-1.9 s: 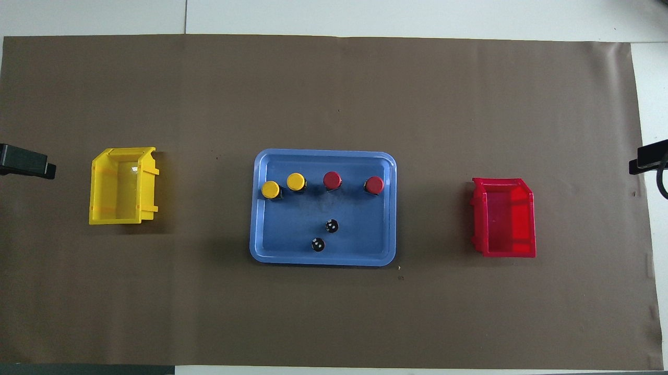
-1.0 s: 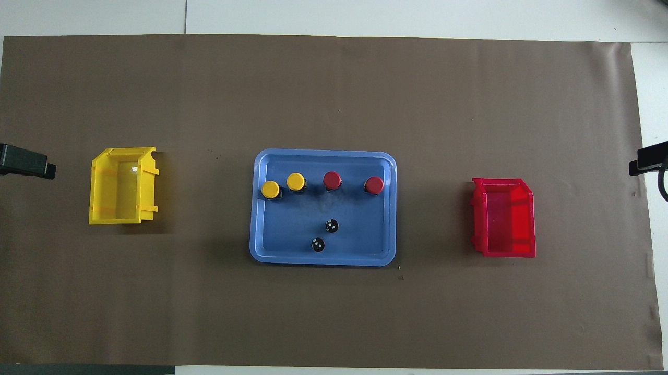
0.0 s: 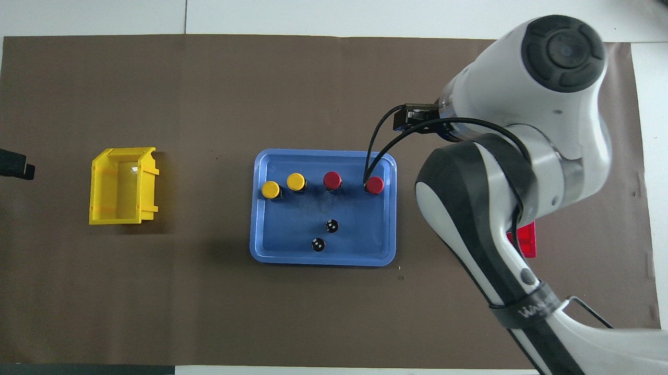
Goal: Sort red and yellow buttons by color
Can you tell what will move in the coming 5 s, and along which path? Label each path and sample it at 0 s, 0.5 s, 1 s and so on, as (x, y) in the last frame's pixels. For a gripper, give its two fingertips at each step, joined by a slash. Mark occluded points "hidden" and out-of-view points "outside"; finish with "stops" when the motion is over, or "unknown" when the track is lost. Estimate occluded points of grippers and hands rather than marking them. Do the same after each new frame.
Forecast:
red button: (374, 185) hidden hidden (374, 185) hidden hidden (531, 204) (524, 208) hidden hidden hidden
robot's left gripper: (26, 171)/outside (26, 171)/outside (25, 171)/outside (28, 171)/outside (31, 169)/outside (142, 157)/(99, 161) (238, 163)/(204, 168) (270, 176)/(238, 179) (279, 181)/(248, 182) stops
robot's right gripper: (452, 135)/(405, 131) (405, 152)/(365, 151) (396, 171)/(359, 171) (394, 181)/(365, 182) (388, 183)/(371, 183) (436, 168)/(417, 168) (541, 196)/(521, 197) (538, 206)/(519, 207) (526, 215)/(509, 216) (520, 223)/(503, 225) (519, 229)/(502, 230)

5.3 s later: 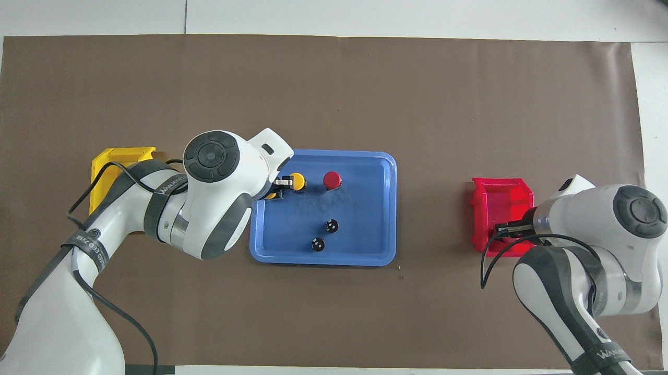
yellow button: (271, 190) (253, 196) (146, 192) (99, 191) (108, 192) (113, 193) (118, 197) (120, 198) hidden hidden hidden
robot's left gripper: (276, 187)/(259, 187) (258, 190)/(240, 191) (119, 186)/(98, 187) (101, 186)/(82, 187) (102, 189)/(83, 190) (111, 190)/(94, 190) (120, 195)/(103, 195) (123, 195)/(103, 195) (124, 190)/(92, 190) (162, 155)/(124, 159) (295, 145)/(262, 154)
robot's right gripper: (520, 228)/(500, 231) (525, 207)/(502, 211) (479, 162)/(447, 163) (372, 160)/(339, 158) (357, 168)/(326, 168) (355, 176)/(326, 177) (350, 182)/(323, 183) (347, 180)/(331, 181) (422, 152)/(403, 151) (510, 171)/(491, 172) (525, 183)/(506, 183)

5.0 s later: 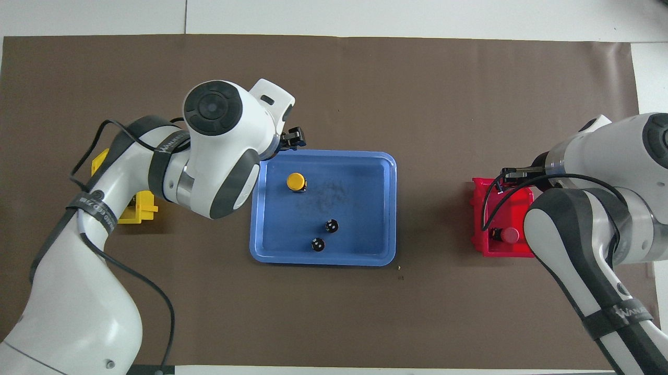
red button: hidden (528, 200) (519, 205) (506, 210) stops
yellow button: (296, 182) (296, 182) (296, 182) (296, 182) (296, 182) (265, 170) (183, 141) (107, 139) (106, 151) (107, 163) (111, 170)
robot's left gripper: (287, 144)/(253, 152) (313, 160)/(281, 167) (309, 162)/(276, 170) (310, 171)/(277, 179) (310, 176)/(282, 183) (295, 168)/(279, 173) (179, 133)/(160, 136) (112, 134)/(93, 136) (111, 145)/(93, 147) (107, 162)/(89, 164) (116, 165)/(99, 168)
robot's right gripper: (526, 181)/(508, 181) (522, 196)/(505, 196) (518, 204)/(501, 204) (513, 210)/(497, 212) (516, 210)/(495, 212) (532, 198)/(506, 201) (587, 172)/(537, 177) (664, 166)/(605, 165) outside/(625, 159) outside/(620, 159) outside/(625, 159)

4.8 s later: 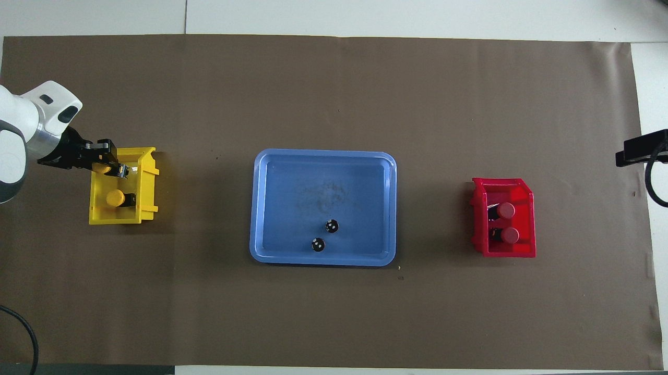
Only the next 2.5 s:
yellow button: (109, 168) (114, 172) (120, 178) stops
robot's left gripper: (113, 162)/(95, 165) (119, 168)/(102, 171) (128, 174)/(109, 177) (121, 165)/(91, 170) (79, 144)/(30, 149) (39, 154)/outside

